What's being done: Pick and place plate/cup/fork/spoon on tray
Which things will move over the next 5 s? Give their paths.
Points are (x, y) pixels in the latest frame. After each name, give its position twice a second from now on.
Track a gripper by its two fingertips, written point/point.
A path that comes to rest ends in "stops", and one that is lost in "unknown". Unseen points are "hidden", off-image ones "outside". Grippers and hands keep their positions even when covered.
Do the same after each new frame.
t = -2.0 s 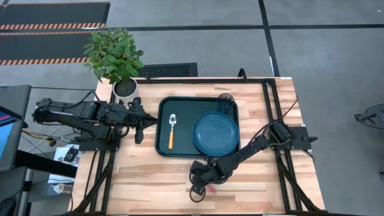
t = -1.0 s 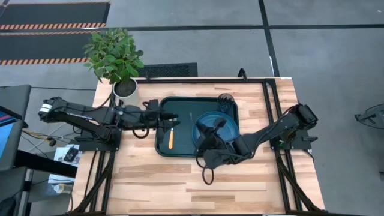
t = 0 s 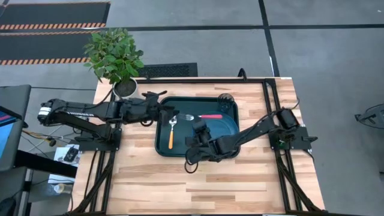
fork with pink handle: (200, 116) (199, 115) (199, 115) (199, 115) (199, 115) (200, 116) (200, 117) (193, 109) (185, 113) (178, 133) (177, 151)
robot's left gripper: (174, 108)/(179, 111) (174, 111)/(178, 113) (182, 111)/(187, 112) (184, 112)/(186, 113) (185, 113)/(185, 114) (185, 115)/(185, 115) (186, 112)/(186, 112) (181, 103)/(181, 103) (175, 106)/(175, 106) (171, 128)/(171, 128) (173, 145)/(173, 145)
robot's right gripper: (196, 114)/(196, 114) (195, 112)/(195, 112) (194, 112)/(194, 112) (194, 112)/(194, 112) (194, 112)/(194, 112) (193, 113)/(193, 112) (193, 116)/(193, 111) (191, 122)/(194, 116) (180, 148)/(185, 138) (179, 170)/(181, 159) (176, 149)/(180, 139)

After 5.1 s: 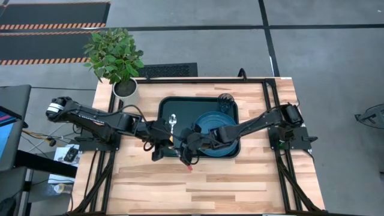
fork with pink handle: (179, 154) (181, 154) (182, 152) (181, 145) (177, 131) (179, 130) (180, 132) stops
robot's left gripper: (173, 145)/(173, 145) (175, 145)/(175, 145) (176, 145)/(176, 145) (175, 130)/(176, 136) (151, 102)/(154, 109) (150, 102)/(153, 110) (152, 103)/(155, 111) (152, 103)/(155, 111) (152, 103)/(155, 111) (154, 117)/(153, 125) (140, 116)/(137, 126)
robot's right gripper: (175, 149)/(179, 139) (174, 149)/(178, 140) (176, 147)/(176, 147) (175, 146)/(175, 146) (178, 118)/(178, 118) (176, 121)/(176, 121) (178, 122)/(180, 121) (179, 122)/(181, 121) (179, 122)/(183, 119) (194, 119)/(196, 113) (237, 114)/(235, 108)

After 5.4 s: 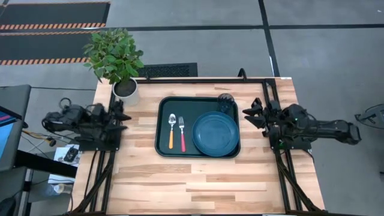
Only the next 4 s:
robot's left gripper: (132, 119)/(128, 127) (146, 142)/(142, 149) (149, 138)/(145, 146) stops
robot's right gripper: (245, 116)/(242, 110) (241, 119)/(240, 114) (236, 121)/(237, 115) stops

